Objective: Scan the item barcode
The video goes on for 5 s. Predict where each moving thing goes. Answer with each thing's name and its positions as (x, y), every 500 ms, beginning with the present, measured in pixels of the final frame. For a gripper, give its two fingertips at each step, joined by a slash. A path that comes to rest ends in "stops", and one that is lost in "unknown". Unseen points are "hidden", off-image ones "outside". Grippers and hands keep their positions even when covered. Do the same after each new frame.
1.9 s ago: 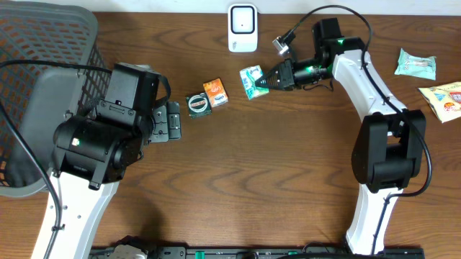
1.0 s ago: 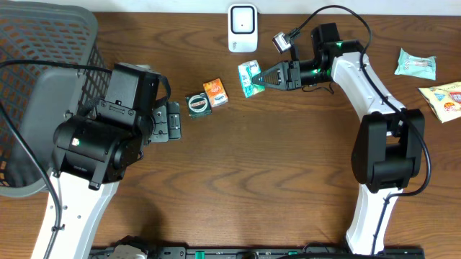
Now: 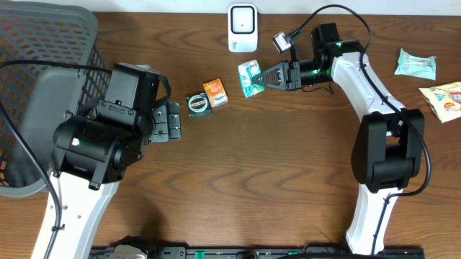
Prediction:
teal tissue pack: (251, 78) (249, 81) (254, 84) (245, 32) hidden hidden hidden hidden hidden (269, 6) hidden
robot's right gripper: (254, 80)/(254, 80) (251, 83)/(251, 83) (259, 81)/(259, 81) (253, 32)/(253, 32) outside outside (246, 9)/(246, 9) (250, 11)/(250, 11) (250, 10)/(250, 10) outside (391, 48)/(391, 48)

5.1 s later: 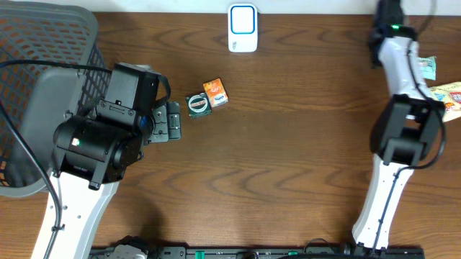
orange tissue pack: (215, 93) (215, 93) (215, 93) (215, 93) (215, 93) (215, 93) (215, 93) (216, 93) (219, 93) (251, 72) (266, 69)
robot's right gripper: (404, 57)/(404, 57) (406, 72)/(436, 80) (388, 33)/(422, 46) (305, 19)/(332, 26) (227, 62)/(251, 59) (211, 91)/(227, 88) (214, 91)/(224, 89) (216, 95)/(223, 94) (225, 95)/(225, 95) (256, 71)/(256, 71) (280, 71)/(280, 71)

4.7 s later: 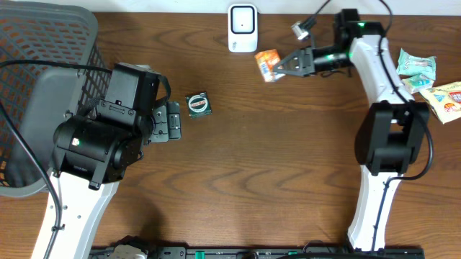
orange tissue pack: (270, 65) (262, 72) (259, 75) (259, 75) (255, 76) (246, 78) hidden hidden hidden hidden hidden
robot's right gripper: (275, 68)/(275, 68) (271, 75)/(271, 75) (264, 77)/(264, 77) (264, 77)/(264, 77) (262, 77)/(262, 77) (262, 66)/(262, 66) (260, 3)/(260, 3) (248, 7)/(248, 7) outside (417, 6)/(417, 6) outside

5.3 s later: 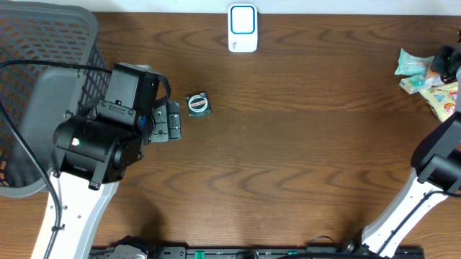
orange tissue pack: (435, 75) (442, 74) (446, 70) (449, 67) stops
robot's right gripper: (449, 66)/(451, 66) (435, 57)/(448, 62) (331, 31)/(345, 36) (226, 63)/(253, 55) (186, 88)/(214, 75) (184, 98)/(214, 86) (186, 105)/(215, 94) (184, 105)/(213, 94) (184, 110)/(209, 100) (191, 110)/(211, 102) (207, 110)/(222, 104)

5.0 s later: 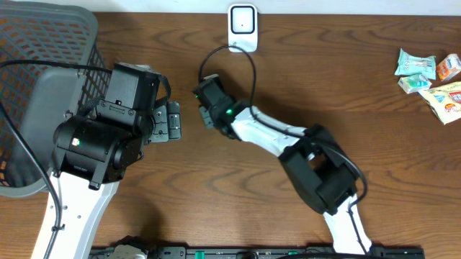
small dark green box: hidden (243, 109) (254, 113) (262, 116) (262, 116) (262, 116) (265, 116) (269, 114) (245, 103) (240, 94) (237, 87)
robot's right gripper: (210, 109)/(224, 104) (238, 111)/(251, 102) (267, 109)/(290, 89) (249, 103)/(276, 108) (248, 111)/(279, 119) (248, 114)/(279, 123) (253, 119)/(275, 123) (260, 116)/(276, 119) (242, 108)/(251, 105) (237, 101)/(239, 96) (235, 90)/(238, 88)

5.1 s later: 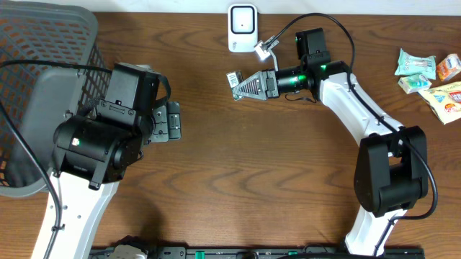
small dark green box: (236, 86) (236, 85) (237, 84) (249, 75) (261, 49) (263, 31) hidden hidden hidden hidden hidden
robot's right gripper: (235, 90)/(239, 88) (235, 89)/(239, 88) (235, 89)/(240, 88) (245, 84)/(260, 82) (259, 51)/(277, 48) (256, 15)/(274, 9) (255, 14)/(269, 4) (249, 9)/outside (250, 11)/outside (251, 13)/(263, 2) (315, 14)/(330, 7)

